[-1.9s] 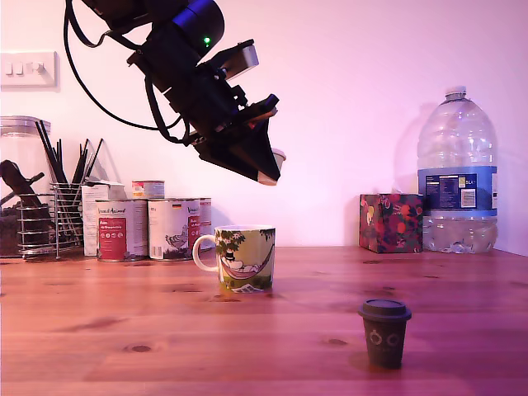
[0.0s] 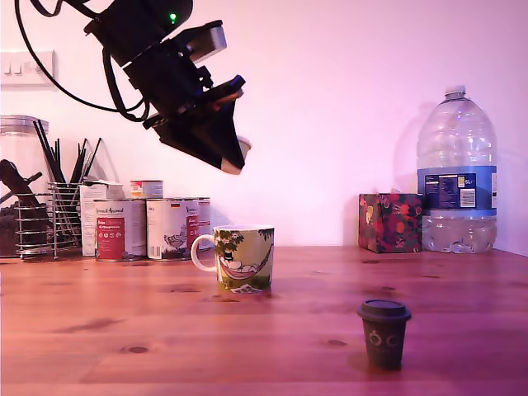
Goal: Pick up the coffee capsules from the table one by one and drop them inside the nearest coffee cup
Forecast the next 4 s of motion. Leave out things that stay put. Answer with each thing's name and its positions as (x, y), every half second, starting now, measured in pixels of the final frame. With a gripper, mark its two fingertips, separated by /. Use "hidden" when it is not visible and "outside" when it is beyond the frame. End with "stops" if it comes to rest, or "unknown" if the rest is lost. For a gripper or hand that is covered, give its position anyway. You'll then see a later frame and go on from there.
white cup-shaped coffee capsule: (236, 155) (235, 168) (238, 192) (241, 210) (241, 210) hidden hidden hidden hidden
gripper: (224, 169)/(236, 167) (222, 184)/(234, 181) (235, 208)/(247, 206) (232, 226)/(244, 224) (232, 225)/(247, 223) (224, 224)/(263, 221) (250, 214)/(257, 213) (238, 152)/(238, 152) (154, 135)/(155, 135)

